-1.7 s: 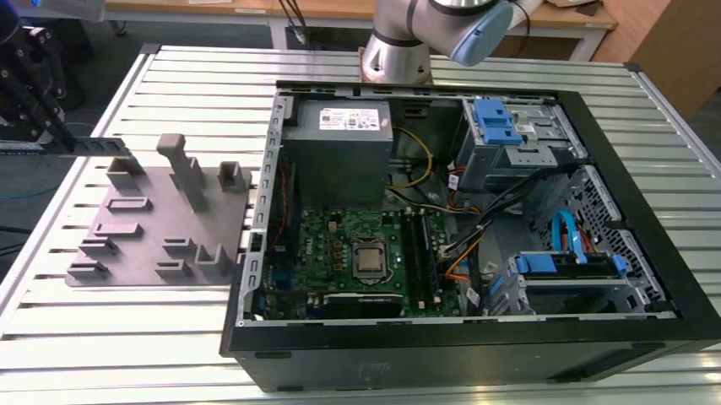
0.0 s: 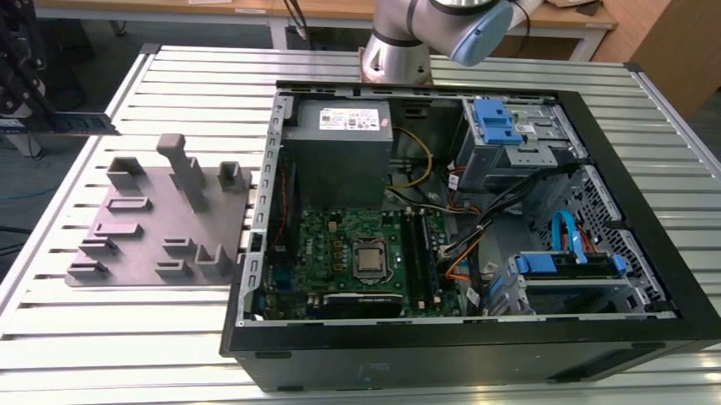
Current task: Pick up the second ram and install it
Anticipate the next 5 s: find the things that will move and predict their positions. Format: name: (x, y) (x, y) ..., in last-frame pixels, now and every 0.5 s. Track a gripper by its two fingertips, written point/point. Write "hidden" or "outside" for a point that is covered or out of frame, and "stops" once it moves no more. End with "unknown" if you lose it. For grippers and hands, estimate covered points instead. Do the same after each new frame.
blue RAM stick: (38, 123) (38, 123) (49, 123) (66, 123) (86, 123) (106, 123) (127, 123) (145, 124) (162, 124) (178, 124) (193, 124)
gripper: (49, 125)/(48, 128) (49, 124)/(47, 127) (58, 124)/(57, 127) (80, 125)/(79, 128) (102, 125)/(100, 128) (120, 126)/(118, 129) (138, 126)/(136, 129) (154, 126)/(152, 129) (170, 126)/(169, 129) (186, 127)/(185, 130) (202, 127)/(201, 130)

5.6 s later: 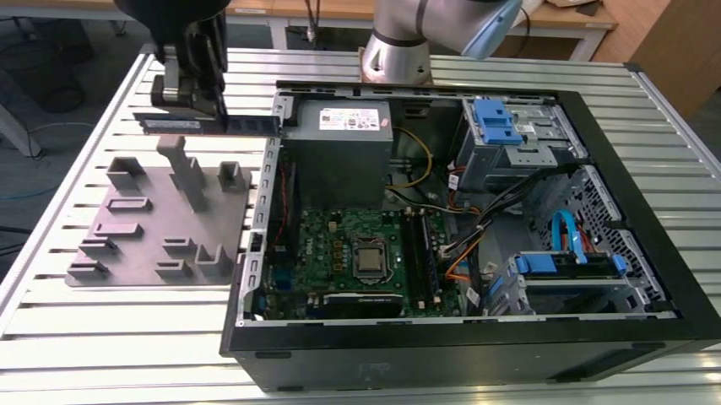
blue RAM stick: (210, 125) (222, 125) (231, 125) (237, 125) (242, 126) (256, 127) (271, 127) (286, 128) (302, 129) (316, 130) (328, 132)
gripper: (217, 127)/(216, 130) (230, 128)/(229, 131) (240, 128)/(239, 131) (249, 128)/(249, 131) (252, 128)/(252, 131) (257, 129)/(257, 131) (276, 129)/(275, 132) (298, 131)/(298, 134) (313, 132)/(313, 135) (321, 133)/(321, 136) (334, 134)/(334, 137)

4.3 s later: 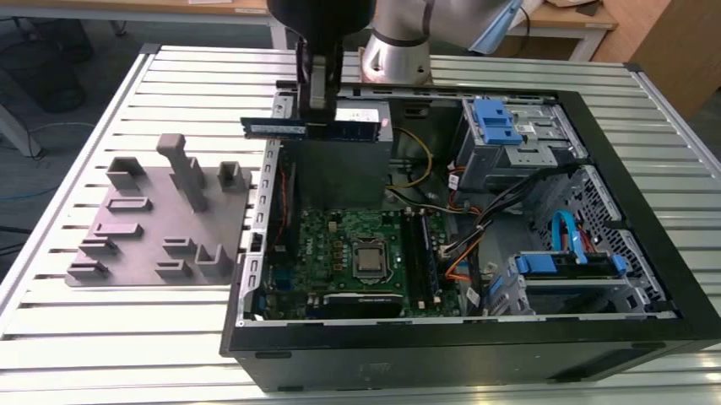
blue RAM stick: (311, 129) (323, 131) (336, 133) (346, 136) (360, 141) (373, 148) (385, 156) (392, 165) (392, 181) (393, 195) (394, 207)
gripper: (317, 133)/(317, 136) (329, 134)/(328, 137) (343, 135)/(342, 138) (353, 138)/(353, 141) (365, 145)/(365, 147) (378, 151)/(378, 154) (389, 157)/(390, 160) (397, 166)/(397, 169) (398, 182)/(398, 185) (398, 197)/(398, 200) (398, 208)/(398, 211)

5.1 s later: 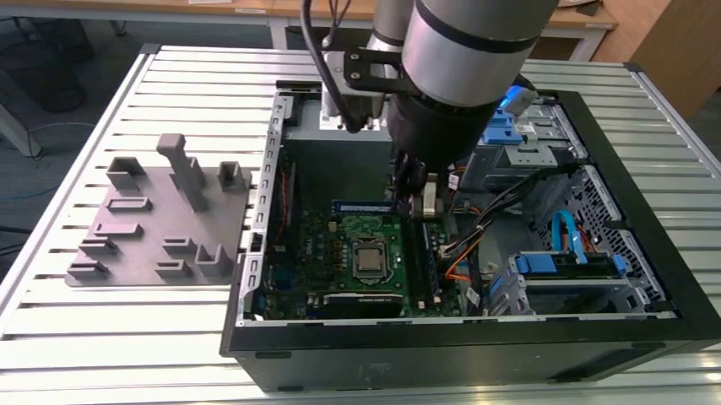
blue RAM stick: (394, 209) (398, 218) (401, 225) (403, 232) (405, 238) stops
gripper: (398, 210)/(398, 213) (398, 218)/(399, 221) (399, 226)/(399, 229) (400, 232)/(400, 235) (400, 238)/(401, 241) stops

